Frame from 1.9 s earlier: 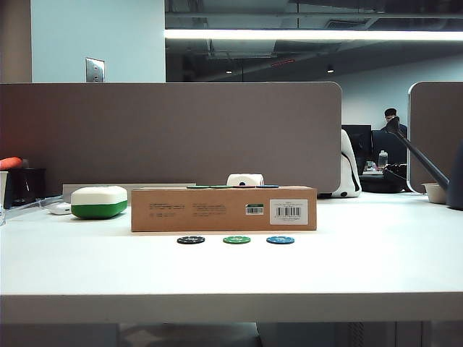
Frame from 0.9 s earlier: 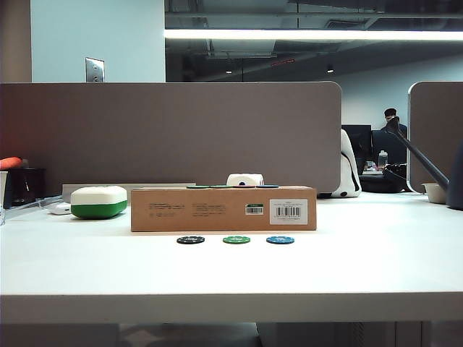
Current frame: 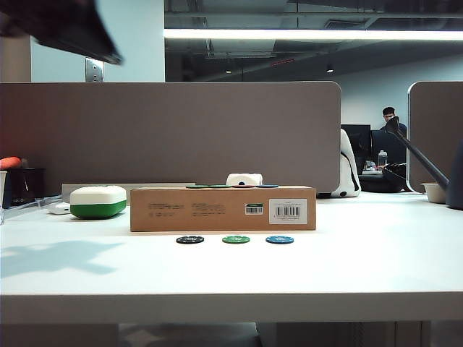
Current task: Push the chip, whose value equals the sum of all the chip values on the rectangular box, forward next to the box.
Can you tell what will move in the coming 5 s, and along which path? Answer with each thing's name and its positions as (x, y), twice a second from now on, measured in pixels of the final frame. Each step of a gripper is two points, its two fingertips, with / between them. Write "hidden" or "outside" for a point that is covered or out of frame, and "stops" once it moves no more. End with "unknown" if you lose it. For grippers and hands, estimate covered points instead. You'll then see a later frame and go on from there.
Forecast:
robot's left gripper: (129, 65)/(129, 65) (192, 109)/(192, 109) (191, 109)/(191, 109) (193, 92)/(193, 92) (183, 102)/(183, 102) (151, 124)/(151, 124) (153, 123)/(153, 123) (155, 122)/(155, 122) stops
robot's right gripper: outside outside outside outside outside outside (352, 104)/(352, 104) (212, 195)/(212, 195) (193, 237)/(193, 237) (188, 246)/(188, 246) (194, 243)/(194, 243)

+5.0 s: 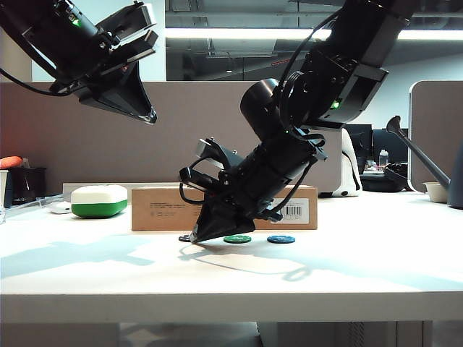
robot's left gripper: (156, 120)/(156, 120) (156, 120)/(156, 120) (156, 119)/(156, 119) (156, 119)/(156, 119) (156, 119)/(156, 119) (156, 119)/(156, 119) (156, 119)/(156, 119) (156, 119)/(156, 119) (156, 117)/(156, 117) (163, 100)/(163, 100) (115, 112)/(115, 112)
robot's right gripper: (195, 243)/(195, 243) (192, 240)/(192, 240) (193, 236)/(193, 236) (178, 238)/(178, 238) (180, 237)/(180, 237) (182, 235)/(182, 235) (183, 236)/(183, 236) (197, 209)/(197, 209) (231, 176)/(231, 176) (281, 167)/(281, 167) (287, 135)/(287, 135)

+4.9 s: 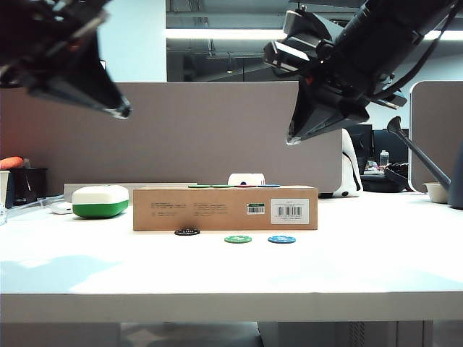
robot's left gripper: (130, 112)/(130, 112) outside outside outside outside outside outside stops
robot's right gripper: (288, 138)/(288, 138) (286, 132)/(286, 132) (278, 123)/(278, 123) (267, 103)/(267, 103) (267, 103)/(267, 103) (262, 102)/(262, 102) (262, 102)/(262, 102) (285, 107)/(285, 107) (295, 116)/(295, 116) (294, 115)/(294, 115) (317, 89)/(317, 89)

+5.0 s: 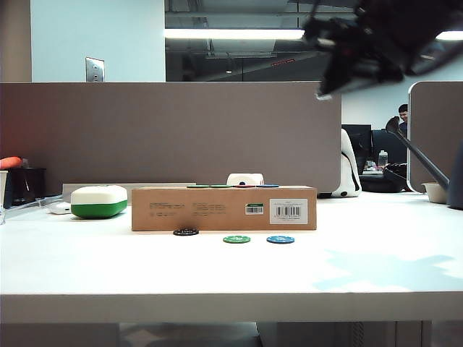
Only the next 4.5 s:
robot's right gripper: (318, 90)/(318, 90) (397, 134)/(397, 134) outside outside outside outside outside stops

